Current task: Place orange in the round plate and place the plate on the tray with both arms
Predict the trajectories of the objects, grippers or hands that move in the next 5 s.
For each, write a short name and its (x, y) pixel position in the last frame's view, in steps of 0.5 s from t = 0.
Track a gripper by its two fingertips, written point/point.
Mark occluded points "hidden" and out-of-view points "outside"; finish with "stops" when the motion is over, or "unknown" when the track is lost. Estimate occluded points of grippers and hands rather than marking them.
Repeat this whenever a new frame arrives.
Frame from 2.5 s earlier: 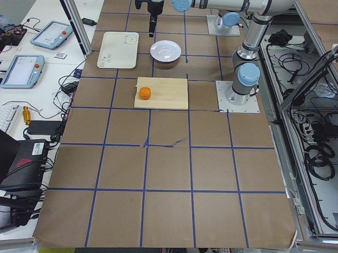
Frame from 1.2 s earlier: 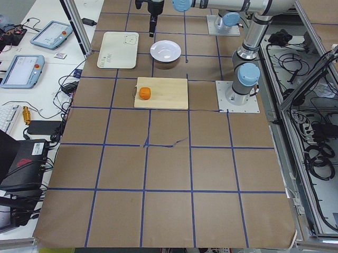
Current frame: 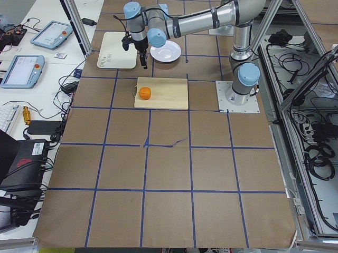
orange: (145, 93) (145, 93) (145, 93) (145, 88) (152, 70) (161, 49) (163, 51) stops
robot's left gripper: (147, 72)/(147, 62) (148, 89)/(149, 80) (147, 97)/(148, 88) (145, 95)/(147, 88) (153, 70)/(155, 63) (165, 51)/(165, 45) (167, 52)/(168, 46) (161, 41)/(162, 31) (167, 24)/(167, 14) (162, 30)/(163, 19) (157, 35)/(158, 24)
robot's right gripper: outside outside outside outside outside outside outside (159, 1)/outside (158, 7)/(160, 1) (155, 21)/(158, 17) (155, 34)/(158, 32)

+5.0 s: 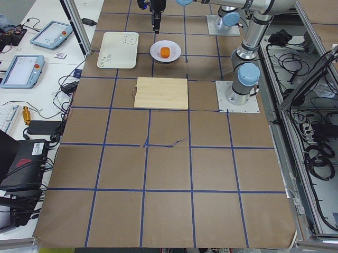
orange: (165, 52) (165, 52) (165, 52) (163, 52) (161, 52) (156, 52) (150, 50) (142, 44) (134, 41) (128, 43) (124, 45)
white round plate: (165, 51) (165, 51) (165, 51) (165, 51) (163, 51) (159, 50) (153, 47) (142, 44) (129, 43) (123, 46) (119, 47)
robot's right gripper: (155, 33)/(158, 31) (156, 40)/(158, 39) (159, 46)/(160, 45) (162, 50)/(163, 48) (162, 50)/(163, 50) (159, 49)/(159, 48) (154, 46)/(154, 46) (141, 41)/(141, 41) (126, 42)/(127, 42) (122, 45)/(122, 45) (122, 46)/(122, 46)

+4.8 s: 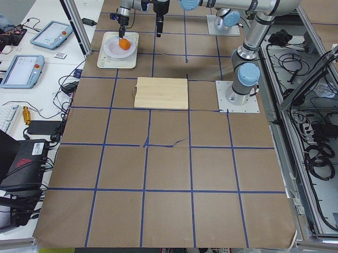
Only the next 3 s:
robot's right gripper: (122, 46)/(122, 46) (122, 45)/(122, 45) (120, 35)/(124, 34) (132, 19)/(136, 16) (145, 5)/outside (155, 2)/outside outside

